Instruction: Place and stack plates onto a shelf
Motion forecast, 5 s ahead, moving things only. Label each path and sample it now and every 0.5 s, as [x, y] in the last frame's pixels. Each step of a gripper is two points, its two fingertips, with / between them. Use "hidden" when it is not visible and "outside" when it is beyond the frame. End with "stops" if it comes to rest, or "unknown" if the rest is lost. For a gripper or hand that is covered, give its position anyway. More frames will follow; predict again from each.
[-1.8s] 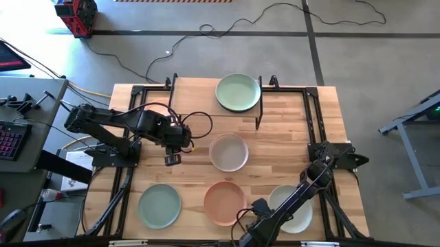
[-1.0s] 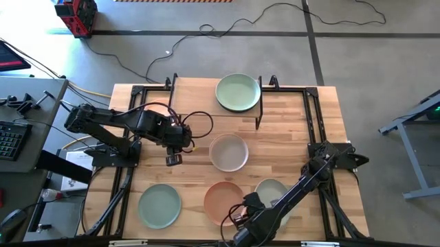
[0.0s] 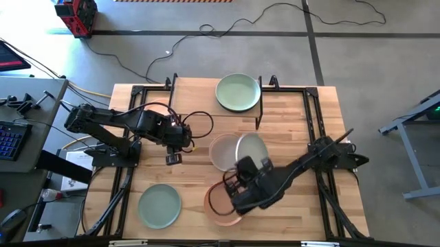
white plate: [252, 154] [250, 108] [245, 80] [241, 81] [238, 83] [237, 85] stops
robot's left gripper: [181, 140]/[181, 145] [181, 137]/[182, 142] [172, 128]/[174, 134] [164, 120]/[167, 124] [165, 117]/[168, 121] stops
robot's right gripper: [239, 169]/[239, 169] [241, 127]/[241, 127] [243, 101]/[243, 101] [241, 98]/[241, 98] [243, 101]/[243, 101] [243, 102]/[243, 102] [243, 106]/[243, 106] [241, 105]/[241, 105] stops

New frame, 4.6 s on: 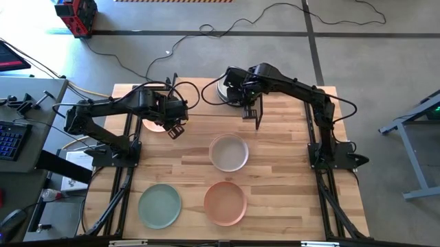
robot's left gripper: [168, 117]/[171, 121] [168, 117]/[171, 121] [168, 117]/[171, 121] [168, 117]/[171, 121] [168, 117]/[171, 121] [168, 117]/[171, 121] [166, 123]/[169, 128] [156, 140]/[159, 145] [150, 147]/[151, 152] [162, 145]/[164, 150] [163, 137]/[166, 141]
robot's right gripper: [243, 102]/[243, 102] [242, 103]/[242, 101] [242, 101]/[242, 96] [242, 101]/[242, 96] [239, 101]/[239, 96] [241, 99]/[241, 94] [242, 95]/[242, 89] [241, 103]/[241, 98] stops

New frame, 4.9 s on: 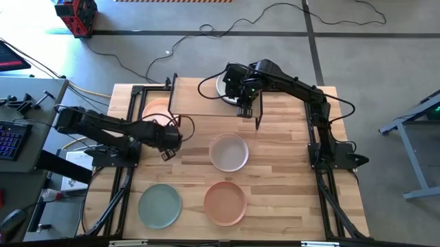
light peach plate: [160, 115] [160, 115] [160, 115] [161, 115] [161, 115] [161, 115] [160, 115] [159, 115] [157, 115] [152, 111] [151, 102]
robot's left gripper: [164, 138]/[166, 142] [161, 135]/[163, 139] [159, 133]/[161, 137] [164, 131]/[166, 135] [165, 128]/[166, 132] [163, 130]/[165, 134] [163, 131]/[164, 132] [161, 132]/[161, 133] [160, 133]/[160, 133] [155, 129]/[155, 129] [157, 118]/[157, 118]

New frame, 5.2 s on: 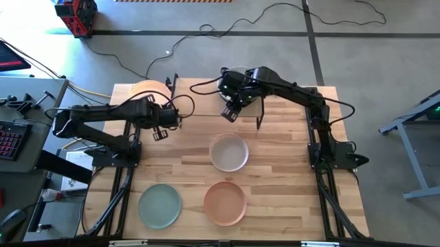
light peach plate: [150, 99] [144, 92] [152, 84] [177, 85] [195, 86] [195, 88] [196, 90] stops
robot's left gripper: [158, 115]/[158, 115] [152, 112]/[152, 112] [158, 102]/[158, 102] [180, 106]/[180, 106] [195, 109]/[195, 109] [196, 109]/[196, 109] [196, 107]/[196, 107] [198, 110]/[198, 110] [197, 109]/[197, 109] [197, 108]/[197, 111] [195, 104]/[196, 107]
robot's right gripper: [231, 108]/[234, 103] [230, 110]/[233, 105] [230, 107]/[233, 103] [236, 85]/[240, 81] [240, 77]/[244, 73] [240, 78]/[244, 74] [241, 78]/[245, 74] [241, 78]/[245, 74] [241, 78]/[245, 74] [241, 79]/[245, 75] [240, 94]/[244, 89]

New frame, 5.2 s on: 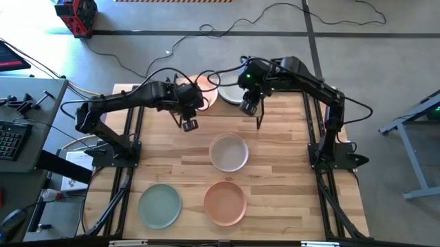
pale mauve plate: [228, 152] [228, 152] [228, 152] [228, 152] [228, 152] [228, 152] [228, 152] [229, 153] [229, 154] [225, 155] [219, 153]
robot's left gripper: [194, 109]/[195, 111] [169, 122]/[170, 125] [156, 135]/[157, 137] [161, 147]/[162, 150] [167, 154]/[168, 157] [173, 152]/[173, 155] stops
robot's right gripper: [244, 99]/[247, 94] [240, 124]/[242, 118] [234, 156]/[235, 150] [227, 174]/[227, 169] [226, 176]/[226, 171] [231, 173]/[231, 168] [233, 173]/[233, 168] [234, 173]/[234, 168] [234, 175]/[234, 174] [224, 171]/[224, 171] [217, 168]/[217, 168]

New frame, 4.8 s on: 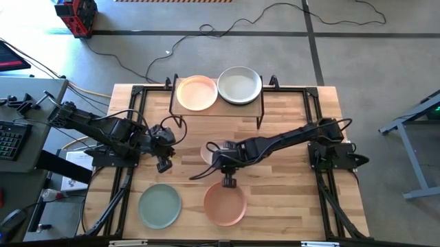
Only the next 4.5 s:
pale mauve plate: [221, 154] [217, 152] [216, 155] [213, 156] [212, 156] [213, 155] [211, 155] [206, 158] [203, 149] [201, 132]
robot's left gripper: [174, 150]/[175, 153] [175, 148]/[176, 150] [175, 143]/[178, 146] [177, 144]/[181, 146] [188, 147]/[191, 149] [192, 150]/[195, 152] [194, 149]/[195, 150] [193, 148]/[193, 148] [189, 141]/[189, 142] [183, 125]/[183, 125]
robot's right gripper: [220, 168]/[220, 168] [214, 168]/[214, 168] [219, 173]/[219, 173] [218, 174]/[218, 174] [218, 174]/[218, 174] [218, 173]/[218, 173] [217, 173]/[217, 173] [218, 172]/[218, 170] [216, 170]/[216, 163] [217, 144]/[218, 137]

